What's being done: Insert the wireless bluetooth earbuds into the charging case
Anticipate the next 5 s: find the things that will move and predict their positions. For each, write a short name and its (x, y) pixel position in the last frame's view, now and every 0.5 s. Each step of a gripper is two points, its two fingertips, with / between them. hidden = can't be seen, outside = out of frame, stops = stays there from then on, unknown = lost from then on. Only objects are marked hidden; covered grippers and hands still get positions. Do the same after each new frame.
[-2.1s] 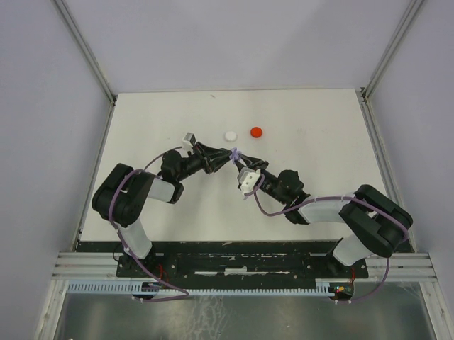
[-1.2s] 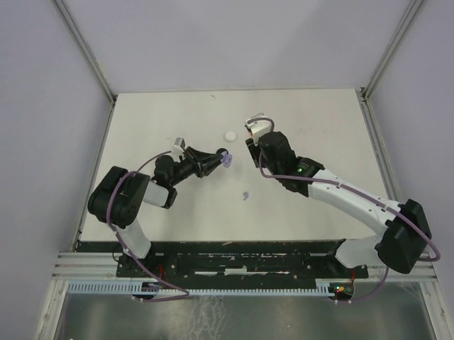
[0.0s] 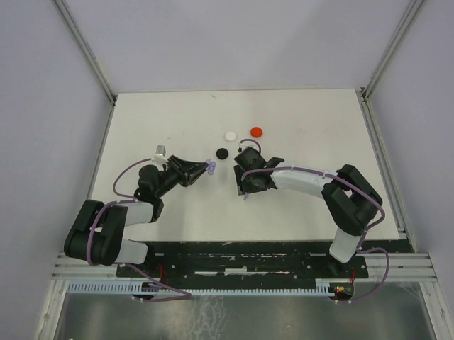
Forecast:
lilac charging case: (211, 166) (209, 167) (208, 168) (208, 168) (207, 168) (207, 168) (208, 169) (214, 170) (225, 167) stops
robot's left gripper: (207, 167)/(207, 164) (205, 168)/(205, 165) (204, 168)/(204, 165) (203, 168)/(204, 165) (203, 168)/(203, 165) (203, 168)/(203, 165) (204, 169)/(204, 167) (211, 171)/(211, 169) (222, 167)/(222, 165) (225, 166)/(224, 164) (225, 165)/(224, 161)
robot's right gripper: (240, 192)/(253, 190) (237, 195)/(249, 193) (235, 196)/(247, 195) (232, 196)/(244, 194) (236, 195)/(243, 194) (240, 194)/(242, 194) (243, 186)/(245, 185) (242, 159)/(244, 159) (236, 157)/(238, 156) (231, 152)/(232, 151) (228, 153)/(230, 152)

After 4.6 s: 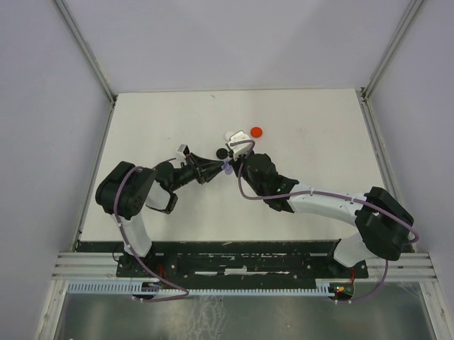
lilac charging case: (228, 167) (227, 165) (226, 163) (227, 162) (227, 161) (228, 161) (228, 161) (228, 160) (228, 159) (229, 160) (226, 158)
robot's left gripper: (225, 166)/(224, 163) (225, 164)/(224, 161) (225, 163)/(224, 160) (225, 162)/(224, 158) (226, 162)/(225, 158) (226, 160)/(225, 157) (226, 160)/(225, 157) (226, 160)/(225, 156) (226, 160)/(225, 156) (226, 160)/(226, 157) (221, 157)/(221, 155)
robot's right gripper: (230, 153)/(232, 152) (228, 154)/(229, 152) (227, 155)/(229, 154) (228, 157)/(229, 156) (228, 159)/(230, 158) (229, 158)/(231, 157) (229, 158)/(231, 157) (227, 159)/(231, 157) (227, 159)/(231, 157) (240, 143)/(247, 141) (243, 159)/(265, 151)

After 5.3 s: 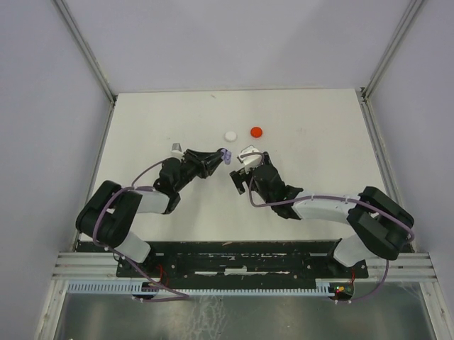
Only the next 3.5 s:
lilac charging case: (226, 156) (227, 159) (227, 161) (231, 161) (245, 155) (256, 154) stops
robot's left gripper: (222, 156)/(222, 153) (224, 158)/(223, 155) (223, 162)/(223, 159) (225, 165)/(224, 161) (241, 158)/(242, 155) (254, 155)/(256, 152) (249, 156)/(258, 149) (213, 135)/(224, 126)
robot's right gripper: (235, 176)/(255, 164) (222, 171)/(242, 158) (225, 164)/(246, 153) (240, 161)/(262, 152) (277, 144)/(303, 144) (283, 150)/(310, 149) (295, 151)/(323, 151) (310, 138)/(341, 143)

